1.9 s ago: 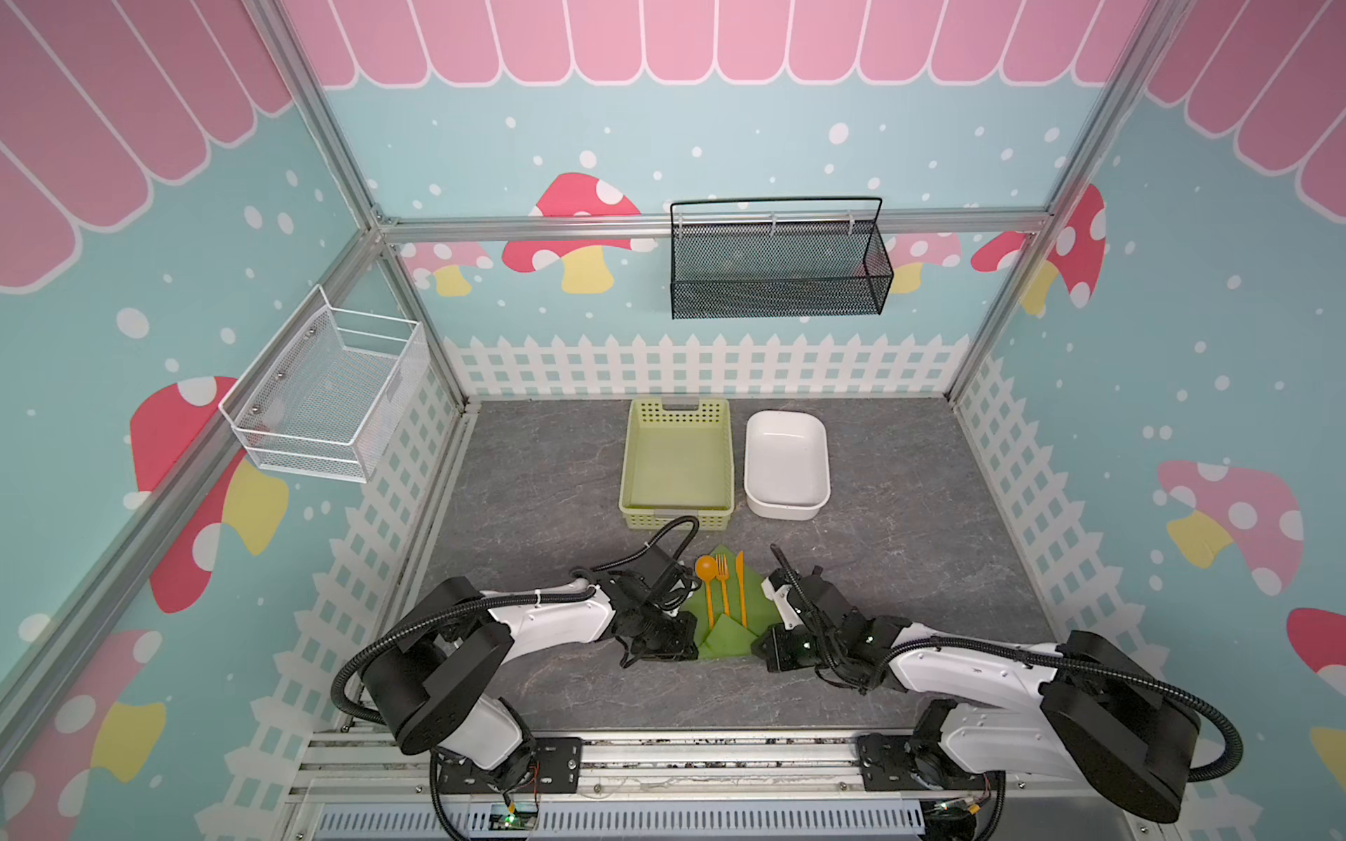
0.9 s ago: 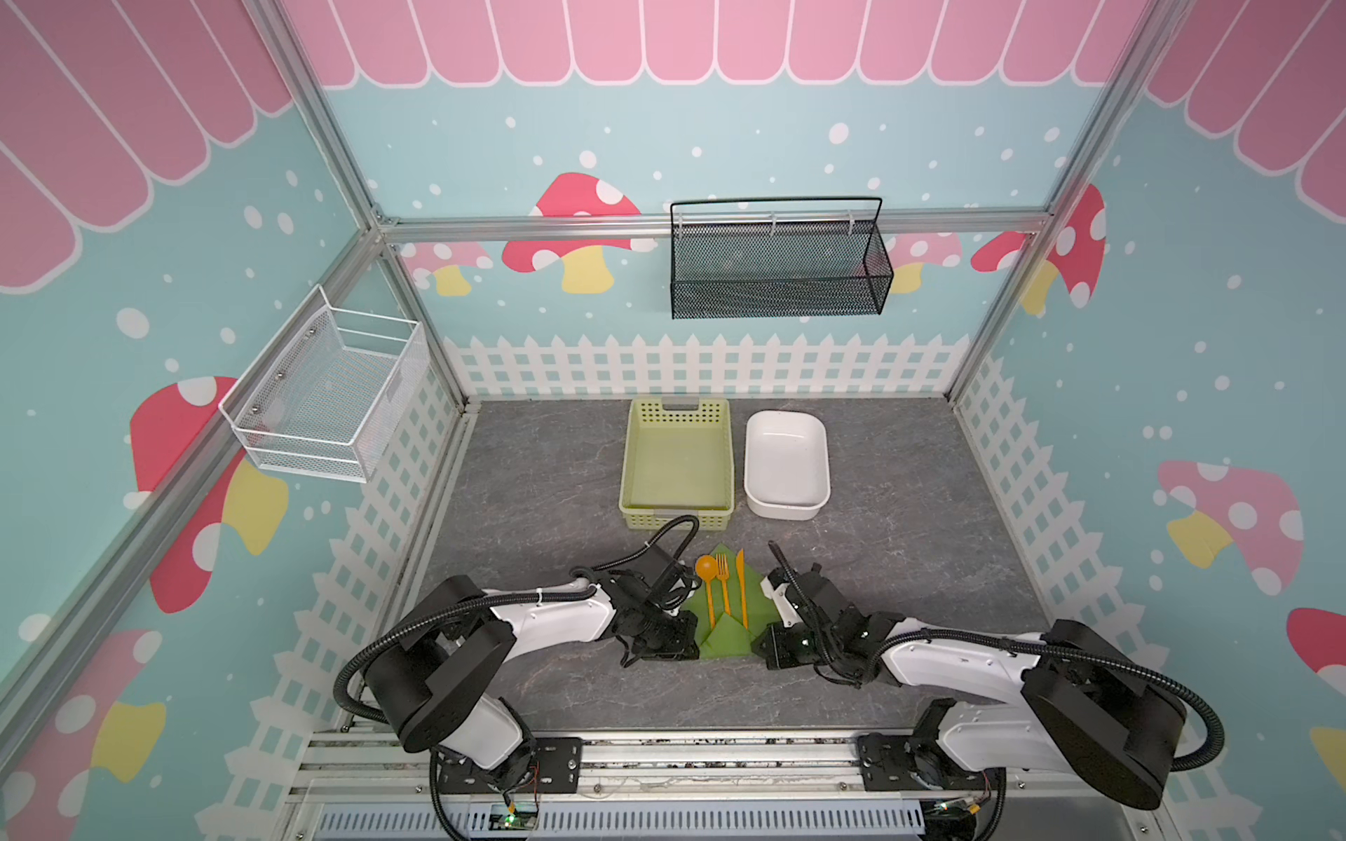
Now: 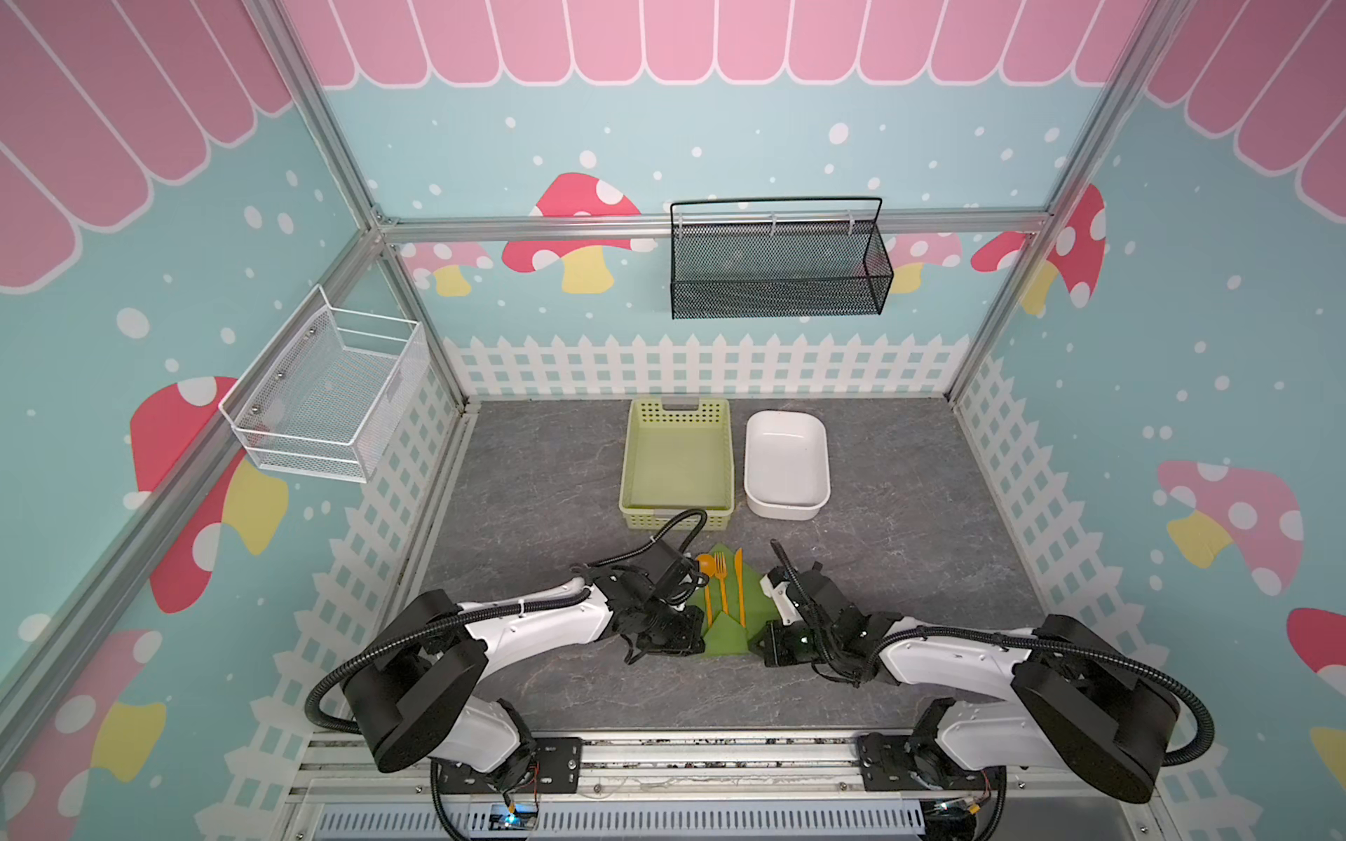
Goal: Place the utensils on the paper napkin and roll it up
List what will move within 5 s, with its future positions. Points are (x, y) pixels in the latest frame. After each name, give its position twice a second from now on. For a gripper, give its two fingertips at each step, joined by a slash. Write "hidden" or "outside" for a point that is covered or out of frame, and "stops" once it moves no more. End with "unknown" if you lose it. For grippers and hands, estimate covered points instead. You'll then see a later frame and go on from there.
robot's left gripper: (702, 649)/(703, 649) (719, 655)/(720, 655) (716, 652)/(716, 652) (714, 652)/(714, 652) (708, 654)/(709, 654) (706, 653)/(707, 654) (697, 651)/(697, 651) (690, 651)/(690, 651) (672, 653)/(672, 653) (687, 650)/(688, 650) (695, 656)/(695, 656)

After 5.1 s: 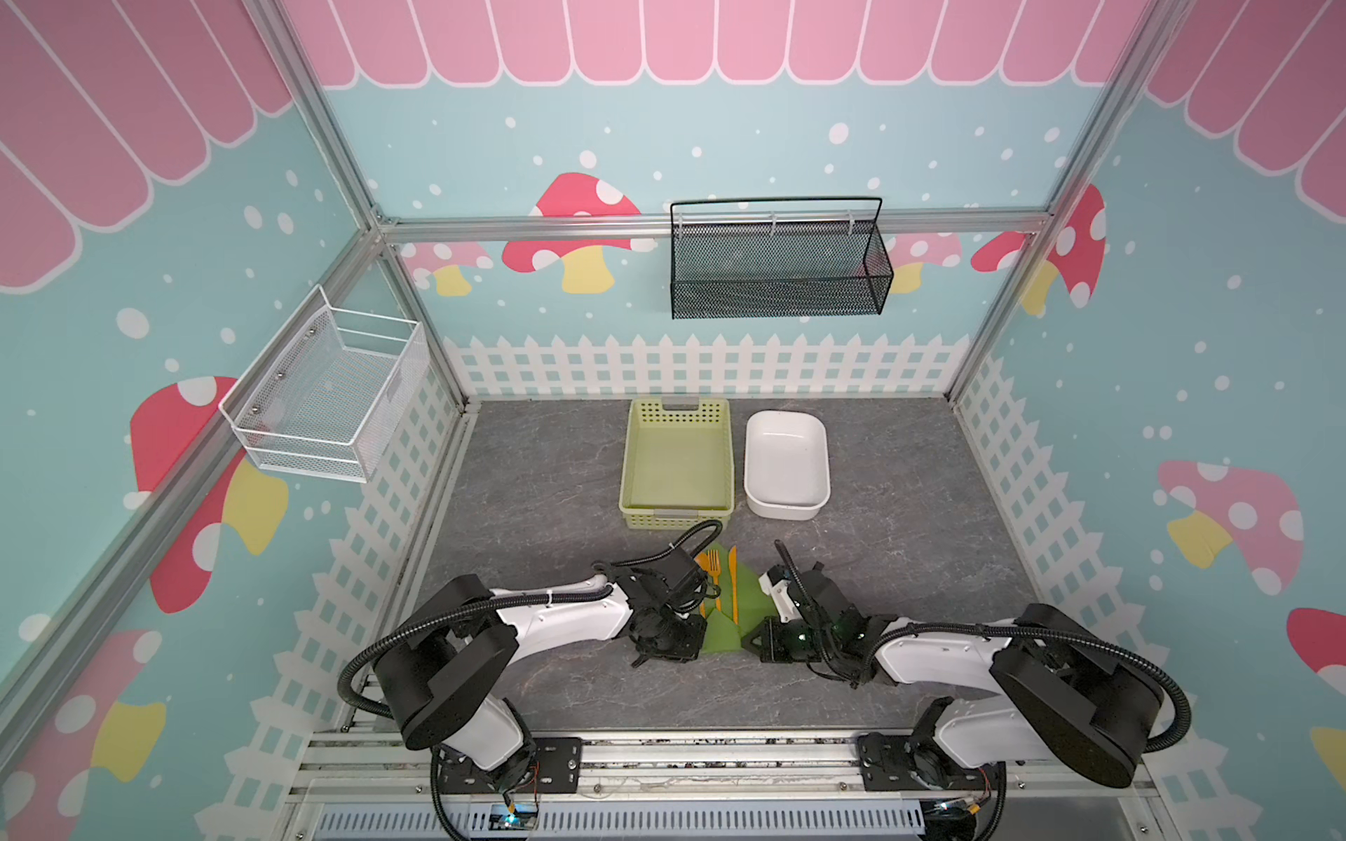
robot's left gripper: (695, 655)/(695, 655) (697, 649)/(697, 649) (697, 649)/(697, 649) (697, 649)/(698, 649) (697, 649)/(699, 649) (701, 643)/(707, 643) (715, 636)/(720, 636) stops
robot's right gripper: (745, 644)/(746, 644) (745, 644)/(746, 644) (751, 646)/(752, 646) (759, 649)/(760, 649) (769, 643)/(770, 643) (758, 646)/(759, 646) (756, 632)/(757, 632) (740, 602)/(748, 605) (737, 598)/(742, 600) stops

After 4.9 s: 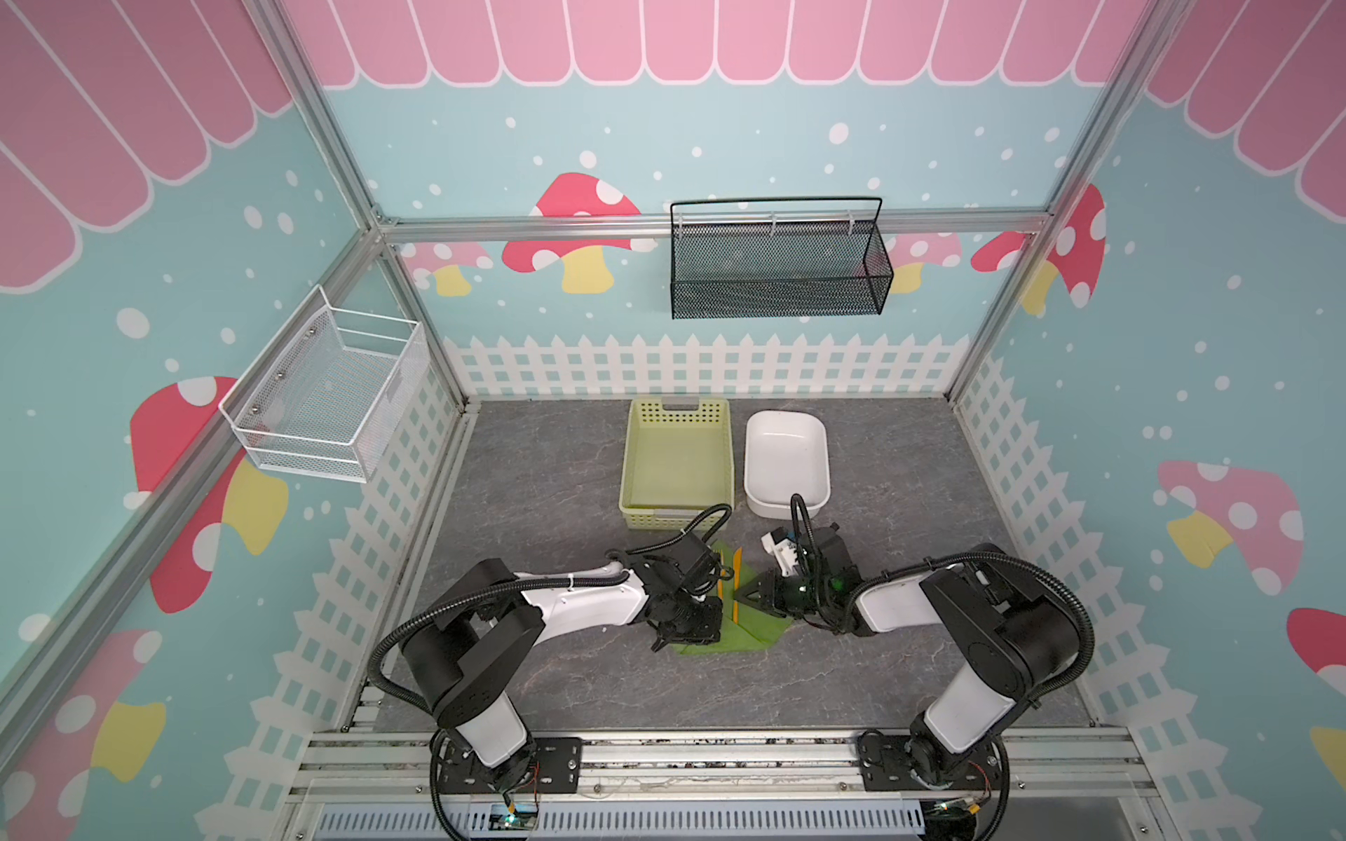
robot's right gripper: (735, 595)/(739, 597) (738, 578)/(743, 580) (734, 577)/(741, 579) (731, 576)/(737, 578) (731, 578)/(734, 579) (737, 568)/(742, 569) (767, 607)/(775, 609) (787, 607)/(804, 611) (780, 613)/(790, 615) (785, 611)/(789, 613) (782, 607)/(782, 607)

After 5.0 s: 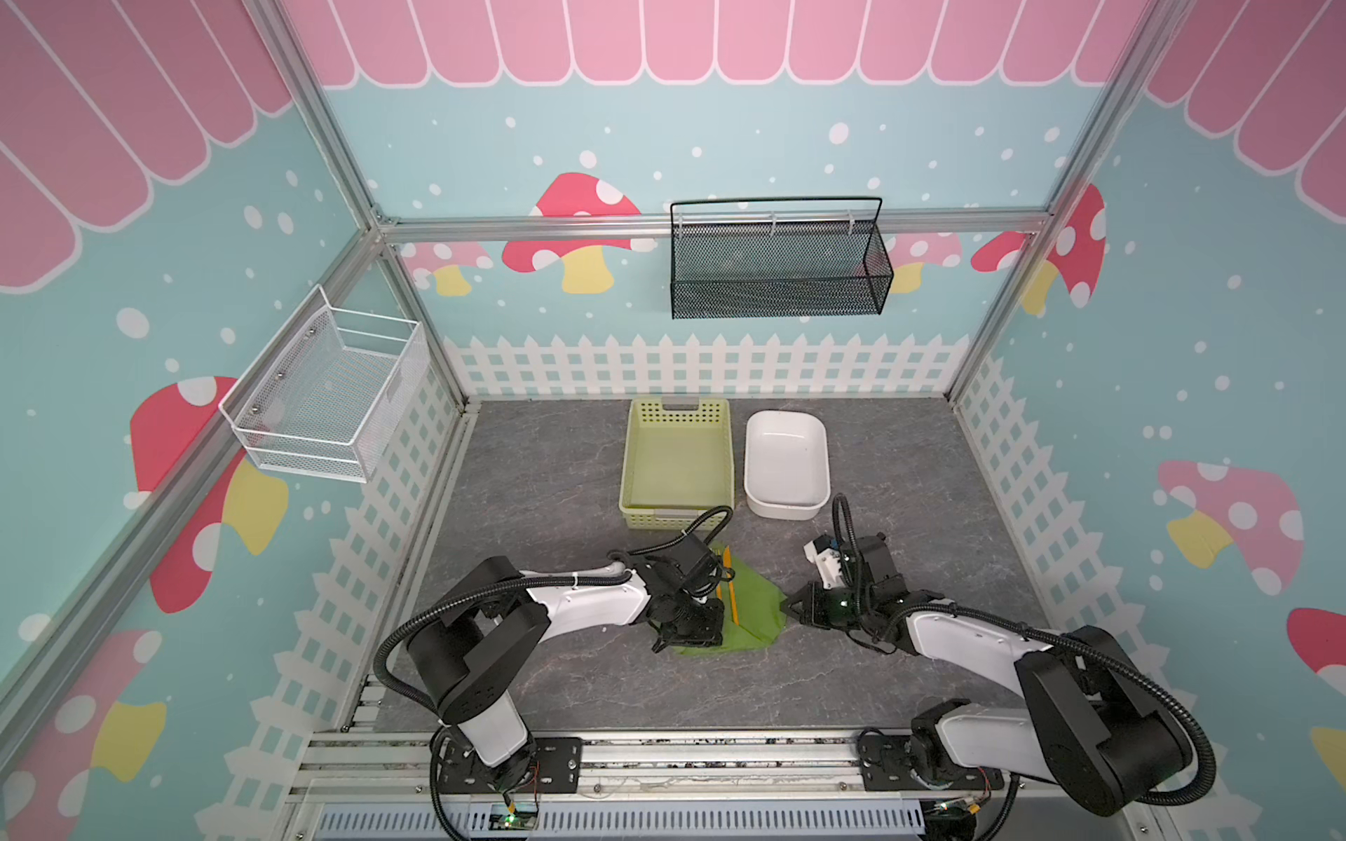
robot's right gripper: (782, 607)/(782, 607) (776, 604)/(777, 604) (775, 603)/(776, 604) (774, 604)/(775, 604) (757, 596)/(758, 596) (750, 590)/(751, 590) (749, 591)/(750, 591) (749, 592)/(749, 592) (743, 600)/(744, 600) (726, 601)/(727, 602) (718, 605)/(719, 605)

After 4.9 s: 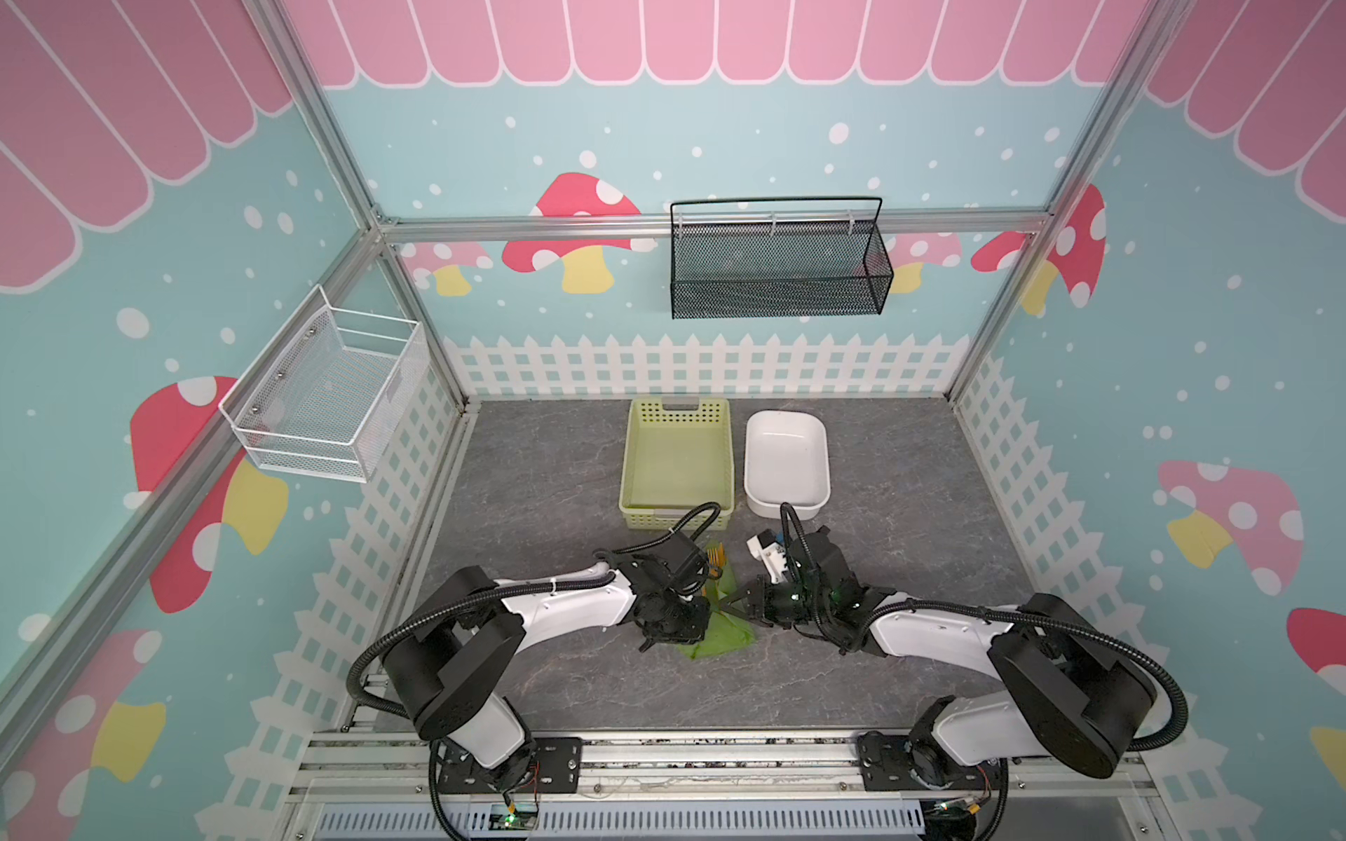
robot's left gripper: (700, 636)/(703, 637) (685, 638)/(687, 638) (688, 637)/(691, 637) (701, 654)/(704, 654) (698, 650)/(701, 650) (699, 648)/(702, 648) (700, 648)/(702, 648) (691, 639)/(693, 639) (676, 628)/(678, 627) (680, 622)/(687, 621) (688, 614)/(703, 608)
robot's right gripper: (720, 605)/(721, 605) (711, 608)/(712, 609) (703, 611)/(704, 611) (702, 610)/(703, 610) (702, 610)/(703, 611) (699, 615)/(699, 615) stops

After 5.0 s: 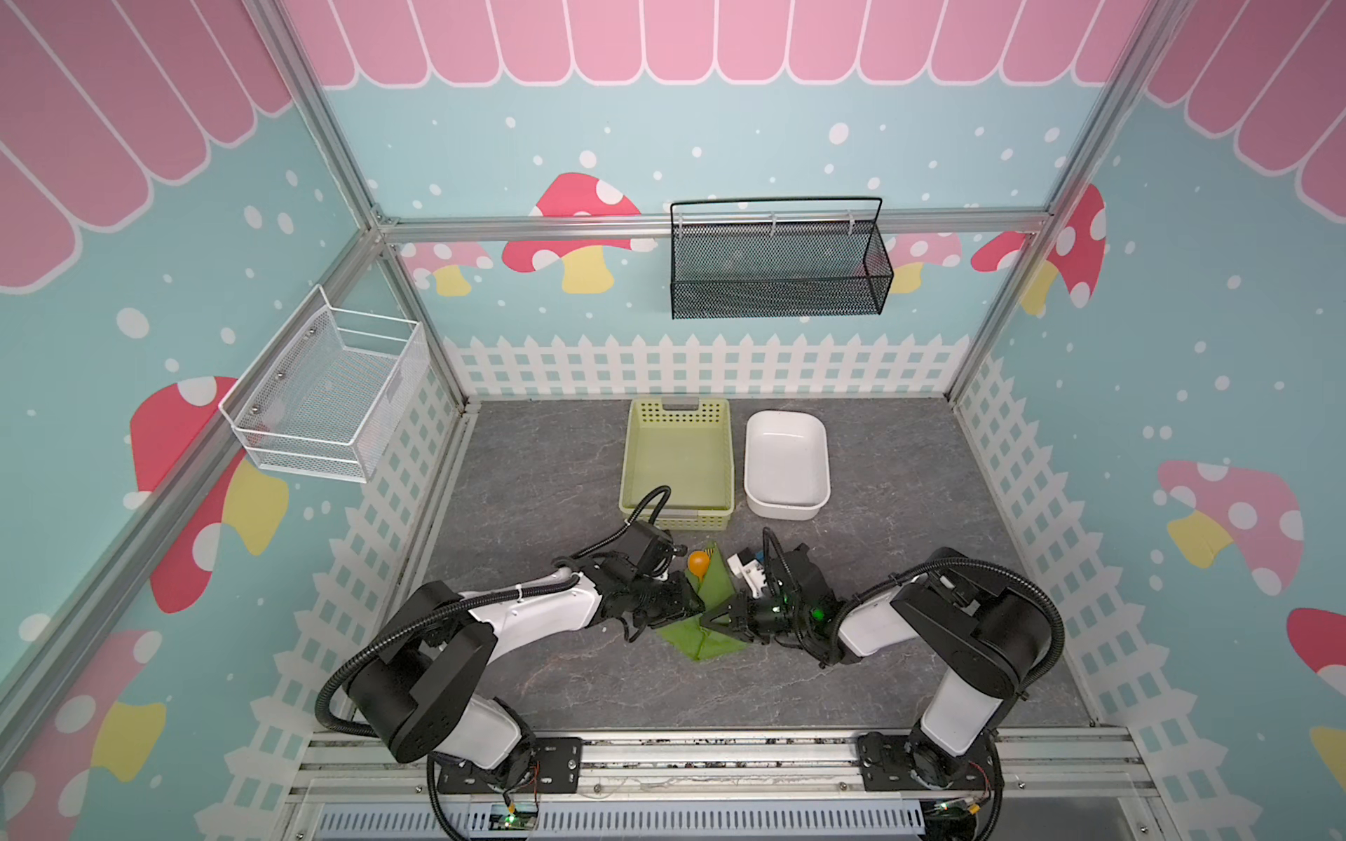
robot's right gripper: (700, 621)/(702, 622) (700, 621)/(703, 624) (701, 622)/(703, 624) (701, 622)/(704, 624) (702, 623)/(703, 624) (703, 623)/(703, 624) (719, 599)/(723, 602) (736, 615)/(744, 618) (746, 629)/(750, 631) (746, 627)/(751, 628) (738, 630)/(739, 630)

